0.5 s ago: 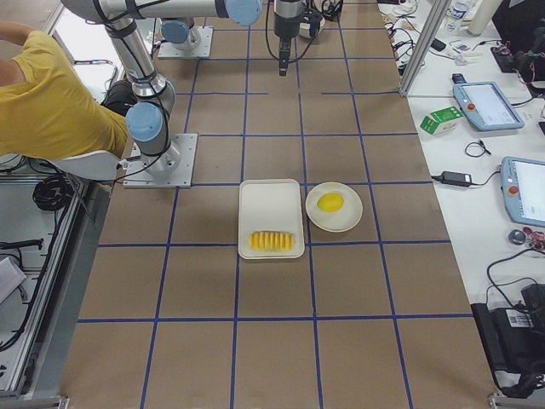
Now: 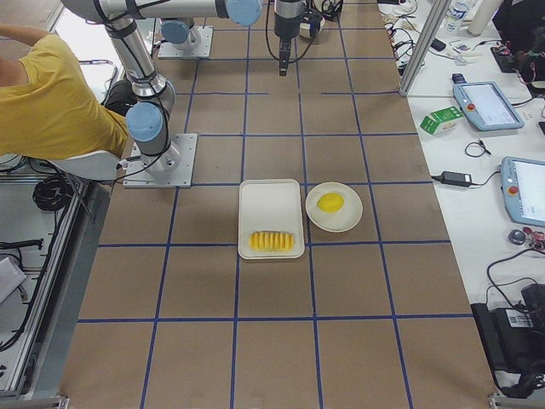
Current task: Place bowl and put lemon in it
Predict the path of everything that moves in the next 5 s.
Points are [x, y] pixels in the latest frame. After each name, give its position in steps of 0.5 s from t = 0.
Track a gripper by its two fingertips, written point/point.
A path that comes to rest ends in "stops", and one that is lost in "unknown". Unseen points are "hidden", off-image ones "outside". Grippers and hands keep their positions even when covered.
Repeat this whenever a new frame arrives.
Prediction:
white bowl: [310, 26] hidden hidden hidden hidden [310, 27] [307, 39] [304, 49] hidden hidden [300, 84]
yellow lemon: [330, 202] [330, 202] [330, 202] [330, 202] [330, 202] [330, 202] [330, 203] [328, 198] [321, 164] [314, 127] [307, 87]
right gripper: [283, 76]/[283, 71] [287, 84]/[288, 79] [293, 95]/[293, 90] [310, 133]/[308, 126] [326, 170]/[322, 161] [341, 204]/[335, 194] [339, 209]/[334, 198] [335, 206]/[331, 195] [327, 172]/[325, 162] [319, 134]/[318, 125] [311, 95]/[311, 86]
left gripper: outside outside outside outside outside [303, 21]/[303, 17] [303, 32]/[303, 28] [302, 43]/[302, 39] [299, 56]/[299, 52] outside outside

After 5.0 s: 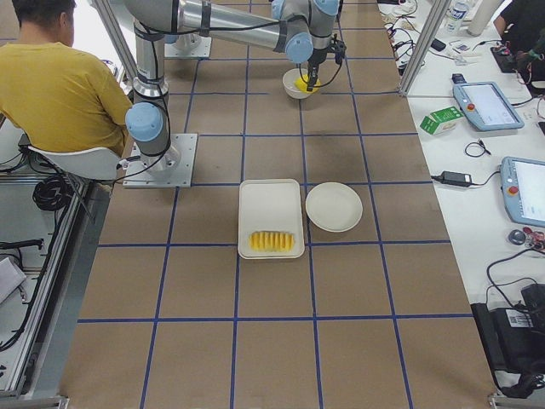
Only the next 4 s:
right gripper: [310, 91]/[310, 83] [308, 89]/[307, 81] [306, 86]/[305, 79] [305, 85]/[304, 78] [307, 87]/[305, 80] [309, 87]/[308, 80] [308, 84]/[307, 77] [298, 79]/[297, 73] [287, 75]/[287, 69]

